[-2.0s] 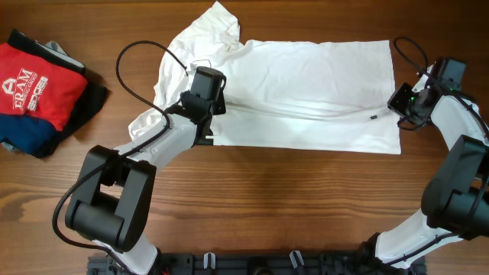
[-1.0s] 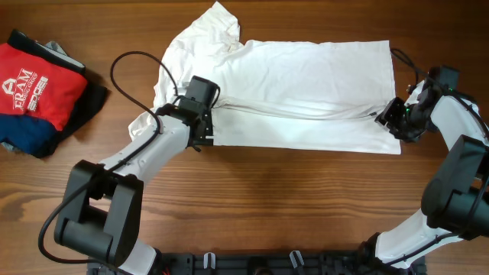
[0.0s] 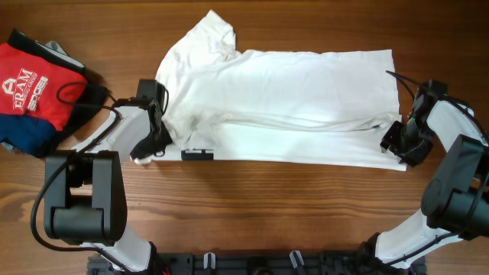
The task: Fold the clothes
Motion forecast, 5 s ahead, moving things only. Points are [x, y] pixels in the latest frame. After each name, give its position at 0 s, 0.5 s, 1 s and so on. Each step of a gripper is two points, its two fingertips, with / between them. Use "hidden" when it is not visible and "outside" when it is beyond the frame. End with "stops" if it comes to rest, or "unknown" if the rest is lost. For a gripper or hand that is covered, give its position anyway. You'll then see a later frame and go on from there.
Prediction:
robot's left gripper: [146, 152]/[153, 149] [148, 175]/[152, 174] [137, 162]/[152, 155] [140, 72]/[169, 65] [161, 54]/[187, 54] [175, 66]/[180, 66] [185, 68]/[185, 68] stops
robot's right gripper: [385, 152]/[400, 161] [394, 160]/[408, 170] [401, 153]/[416, 164] [394, 127]/[414, 140] [393, 129]/[413, 142] [393, 129]/[413, 142] [394, 110]/[415, 123] [381, 56]/[405, 65] [367, 55]/[392, 64] [367, 55]/[392, 61] [373, 55]/[381, 57]

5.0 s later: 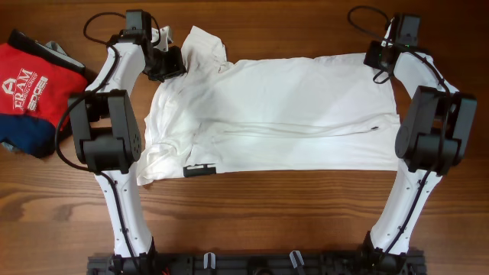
white T-shirt with black print: [267, 115] [267, 115] [267, 117] [267, 128] [267, 139] [267, 143] stops
robot's left gripper: [186, 69]/[186, 69] [186, 69]/[186, 69] [185, 62]/[185, 62] [168, 76]/[168, 76] [162, 105]/[162, 105] [153, 125]/[153, 125] [157, 146]/[158, 146] [156, 148]/[157, 147] [153, 103]/[165, 99] [207, 109]/[218, 105] [205, 112]/[216, 108]
robot's right gripper: [373, 55]/[381, 57] [376, 59]/[377, 59] [379, 69]/[380, 69] [405, 89]/[405, 89] [409, 108]/[409, 108] [398, 126]/[398, 126] [402, 133]/[404, 134] [401, 143]/[411, 146] [379, 131]/[388, 134] stops

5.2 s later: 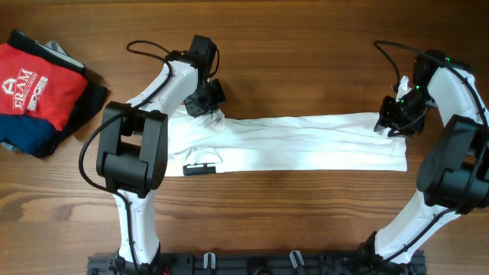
robot's left gripper: [214, 111]/[215, 111] [215, 110]/[215, 110] [242, 130]/[242, 130] [246, 127]/[247, 127] [244, 129]/[252, 128] [180, 130]/[187, 128] [160, 142]/[167, 139] [148, 106]/[158, 101] [150, 116]/[160, 111] [157, 115]/[157, 115] [134, 126]/[135, 126]
robot's right gripper: [377, 130]/[388, 134] [377, 130]/[388, 134] [376, 130]/[388, 135] [376, 130]/[388, 135] [376, 130]/[388, 135] [376, 130]/[388, 135] [376, 130]/[388, 135] [376, 130]/[388, 135] [373, 132]/[384, 137] [374, 137]/[379, 139] [374, 136]/[380, 139]

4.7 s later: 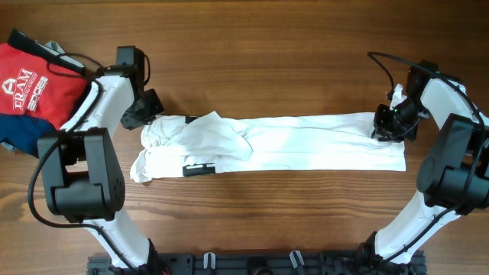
white T-shirt with black print: [267, 145] [266, 144] [266, 144] [266, 144] [266, 144] [284, 146] [284, 147] [273, 147] [269, 147] stops
robot's left gripper: [148, 121]/[148, 121] [131, 130]/[139, 126] [117, 113]/[129, 105] [158, 114]/[170, 107] [160, 115]/[173, 108] [160, 116]/[173, 109] [160, 117]/[173, 110] [160, 117]/[173, 110] [160, 117]/[173, 110] [160, 117]/[173, 110] [158, 128]/[178, 119]
robot's right gripper: [374, 137]/[379, 139] [372, 136]/[381, 139] [393, 106]/[410, 113] [390, 137]/[412, 141] [382, 146]/[400, 149] [400, 151]/[401, 151] [396, 119]/[397, 120] [338, 124]/[340, 124] [315, 137]/[317, 136] [293, 138]/[306, 137] [317, 123]/[334, 125]

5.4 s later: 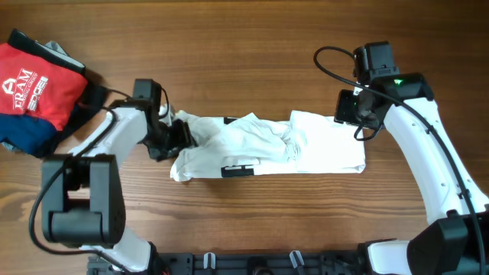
white T-shirt with black print: [268, 146] [227, 143] [209, 142] [226, 145] stops
robot's left gripper: [177, 154]/[196, 145] [193, 154]/[193, 154] [123, 106]/[124, 106] [234, 123]/[236, 123] [246, 133]/[250, 133] [226, 111]/[235, 110] [168, 112]/[180, 107] [184, 126]/[196, 122] [186, 139]/[198, 135] stops
robot's right gripper: [340, 113]/[360, 117] [340, 116]/[360, 120] [340, 117]/[360, 120] [341, 120]/[361, 123] [341, 121]/[361, 124] [337, 119]/[357, 121] [245, 122]/[262, 113] [254, 124]/[255, 124] [273, 128]/[288, 126] [229, 150]/[240, 147] [224, 153]/[224, 153]

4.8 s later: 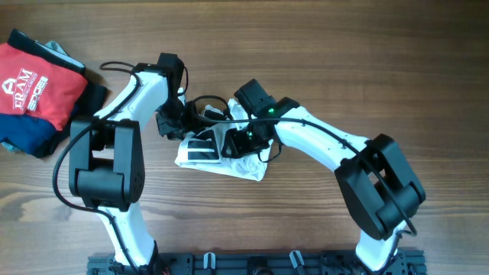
robot's right gripper: [223, 155]/[231, 153] [256, 171]/[256, 171] [229, 162]/[237, 160] [226, 155]/[236, 153] [236, 163]/[236, 163] [240, 164]/[240, 164] [226, 156]/[238, 152] [222, 155]/[229, 154] [237, 163]/[237, 163] [257, 164]/[258, 164] [251, 146]/[260, 144]

